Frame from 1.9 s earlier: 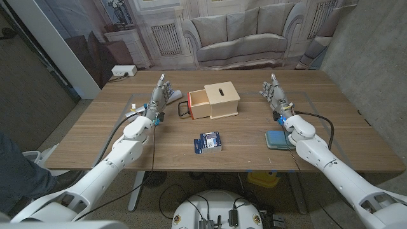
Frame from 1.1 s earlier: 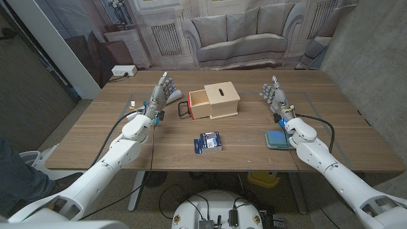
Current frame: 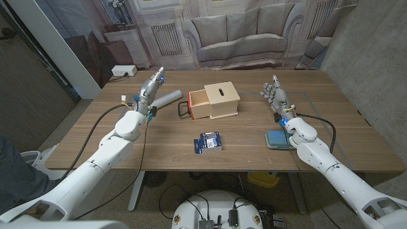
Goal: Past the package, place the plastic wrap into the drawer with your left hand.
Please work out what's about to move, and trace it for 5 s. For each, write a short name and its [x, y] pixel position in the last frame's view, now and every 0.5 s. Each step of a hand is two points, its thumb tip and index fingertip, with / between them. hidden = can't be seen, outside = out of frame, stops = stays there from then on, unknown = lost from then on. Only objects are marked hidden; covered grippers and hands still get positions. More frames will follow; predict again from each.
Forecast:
left robot hand: [162, 67]/[163, 73] [161, 68]/[158, 69] [161, 69]/[154, 68] [160, 71]/[151, 68] [159, 73]/[148, 69] [159, 76]/[145, 70] [159, 79]/[142, 72] [159, 81]/[141, 74] [159, 84]/[141, 77] [159, 87]/[141, 79] [159, 90]/[141, 81]
right robot hand: [275, 75]/[266, 83] [274, 75]/[265, 83] [275, 76]/[266, 84] [275, 76]/[266, 84] [276, 77]/[266, 85] [276, 78]/[266, 86] [276, 78]/[266, 86] [275, 78]/[266, 86] [278, 77]/[268, 85] [282, 76]/[272, 84] [287, 74]/[277, 82]

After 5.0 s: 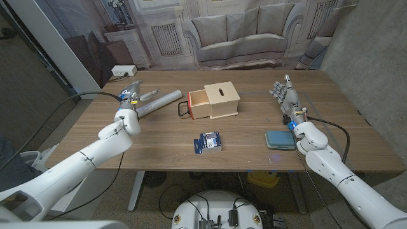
left robot hand: [159, 90]/[141, 81] [159, 94]/[142, 83] [163, 96]/[146, 85] [164, 98]/[147, 88] [165, 101]/[148, 90] [166, 103]/[151, 93] [168, 106]/[154, 96] [169, 107]/[156, 96] [168, 108]/[156, 96] stops

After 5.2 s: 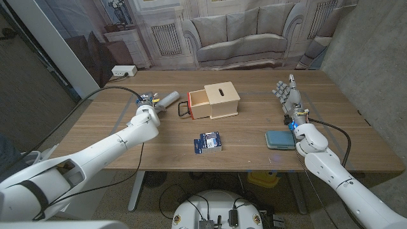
roll of plastic wrap: [155, 107] [155, 108] [153, 106] [151, 101] [152, 95] [153, 90] [155, 85] [158, 80] [161, 74] [165, 69] [169, 66]
left robot hand: [165, 109]/[153, 95] [165, 111]/[152, 95] [163, 111]/[152, 93] [163, 106]/[151, 88] [163, 100]/[151, 83] [163, 95]/[151, 79] [165, 89]/[154, 76] [168, 84]/[158, 71] [171, 78]/[161, 65] [174, 73]/[165, 61] [179, 70]/[169, 57]
right robot hand: [291, 74]/[280, 81] [291, 74]/[279, 81] [293, 73]/[280, 80] [296, 72]/[284, 79] [299, 72]/[287, 79] [303, 73]/[291, 79] [307, 73]/[294, 79] [309, 74]/[296, 80] [310, 75]/[297, 81] stops

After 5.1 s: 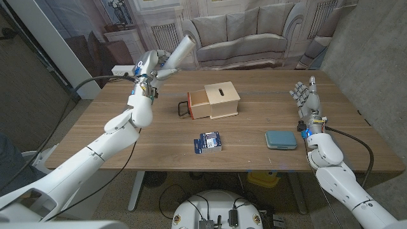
roll of plastic wrap: [170, 65] [176, 62] [183, 61] [190, 59] [196, 60] [201, 63] [205, 66] [207, 69] [209, 72] [210, 74] [210, 76]
left robot hand: [180, 69]/[170, 57] [186, 68]/[177, 54] [192, 66]/[183, 52] [198, 65]/[189, 51] [205, 65]/[195, 51] [209, 67]/[200, 54] [214, 69]/[205, 57] [216, 73]/[207, 60] [217, 76]/[209, 63] [218, 78]/[210, 66] [217, 79]/[210, 67]
right robot hand: [312, 76]/[299, 83] [315, 77]/[301, 83] [317, 77]/[303, 83] [318, 78]/[304, 83] [320, 78]/[306, 84] [323, 79]/[308, 85] stops

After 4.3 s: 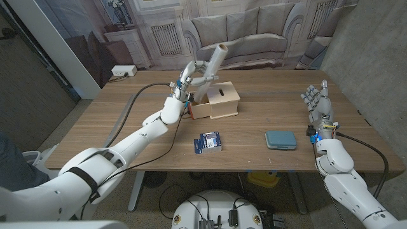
roll of plastic wrap: [210, 74] [210, 75] [209, 77] [209, 78] [209, 78] [208, 78] [208, 78] [208, 80] [207, 82] [208, 84] [209, 86]
left robot hand: [218, 77]/[210, 65] [218, 79]/[210, 67] [217, 80]/[209, 68] [217, 81]/[209, 69] [217, 81]/[209, 69] [217, 80]/[208, 68] [217, 80]/[208, 68] [218, 81]/[208, 67] [218, 81]/[208, 66] [221, 84]/[210, 66] [222, 87]/[211, 67]

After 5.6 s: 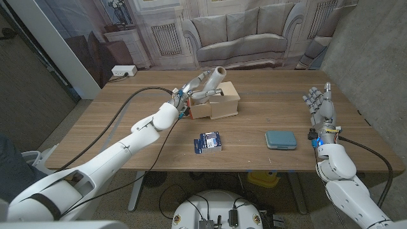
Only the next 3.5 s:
left robot hand: [221, 90]/[211, 71] [220, 93]/[209, 74] [217, 94]/[205, 75] [213, 96]/[202, 76] [211, 97]/[199, 77] [209, 98]/[197, 77] [206, 101]/[194, 80] [203, 103]/[191, 82]

